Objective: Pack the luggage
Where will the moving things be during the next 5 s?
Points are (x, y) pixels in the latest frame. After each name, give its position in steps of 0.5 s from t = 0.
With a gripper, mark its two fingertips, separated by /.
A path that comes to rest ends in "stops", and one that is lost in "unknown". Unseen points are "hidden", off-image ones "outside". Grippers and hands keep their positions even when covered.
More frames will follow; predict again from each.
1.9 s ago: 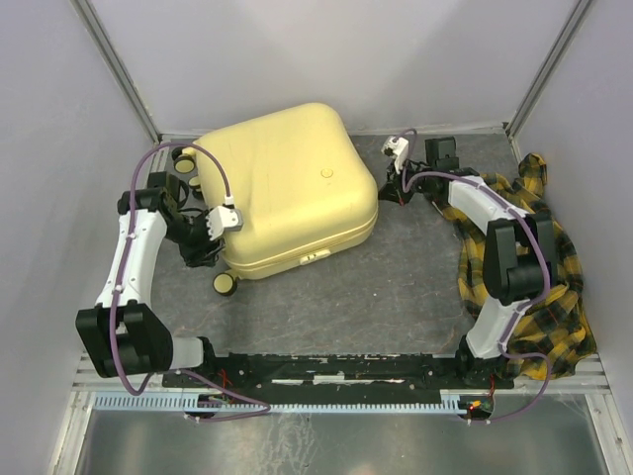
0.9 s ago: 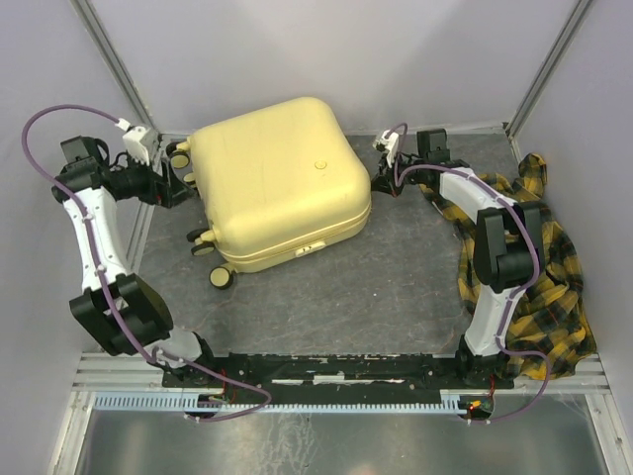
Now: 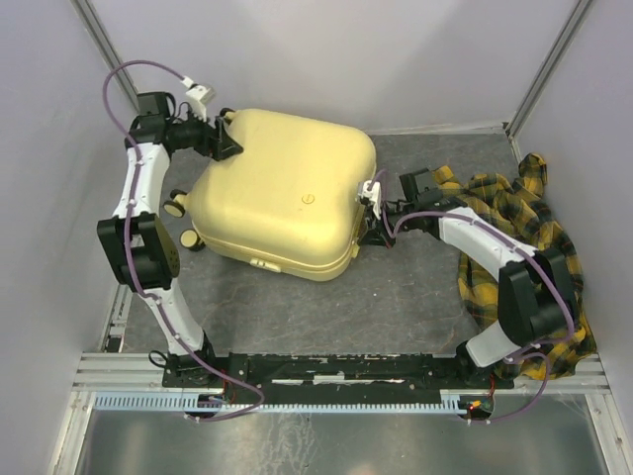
yellow hard-shell suitcase: (282, 194) (290, 201) (290, 201) (285, 204) (280, 208) stops
robot's left gripper: (228, 142)/(245, 152) (294, 136)/(312, 154) (317, 93)/(343, 110) (329, 86)/(351, 108) (344, 102)/(358, 130) (347, 107)/(361, 136) (342, 88)/(367, 113) (374, 236)/(389, 265) (358, 258)/(376, 282) (354, 257)/(371, 277) (353, 267)/(353, 267)
robot's right gripper: (356, 242)/(356, 242) (354, 257)/(354, 257) (354, 256)/(354, 256) (354, 256)/(354, 256) (372, 230)/(372, 230) stops

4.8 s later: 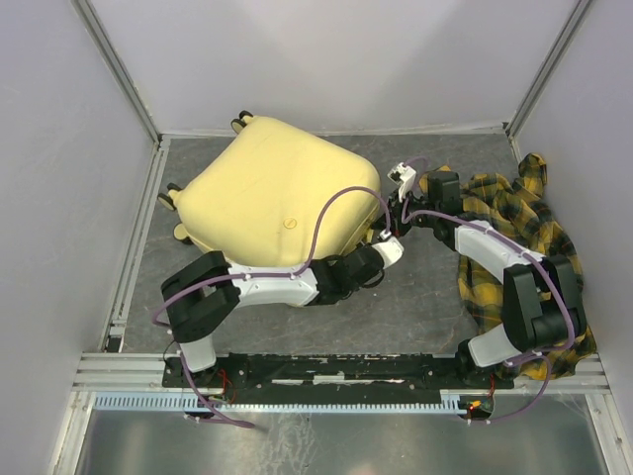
yellow hard-shell suitcase: (278, 210) (278, 205) (278, 202) (277, 200) (277, 200) (278, 201) (278, 201) (278, 201) (280, 201) (312, 205) (325, 211)
robot's left gripper: (356, 263)/(358, 265) (333, 279)/(333, 279) (314, 291)/(314, 291) (311, 292)/(311, 292) (313, 276)/(308, 305) (330, 228)/(333, 265) (244, 140)/(275, 167) (136, 173)/(168, 165) (171, 192)/(193, 182) (219, 192)/(244, 192) (221, 209)/(249, 209)
robot's right gripper: (373, 224)/(373, 224) (379, 235)/(379, 235) (382, 230)/(382, 230) (373, 211)/(373, 211) (373, 206)/(379, 201) (375, 207)/(392, 195) (372, 172)/(395, 158) (363, 163)/(384, 151) (351, 184)/(369, 170) (390, 202)/(410, 184) (405, 210)/(427, 193)

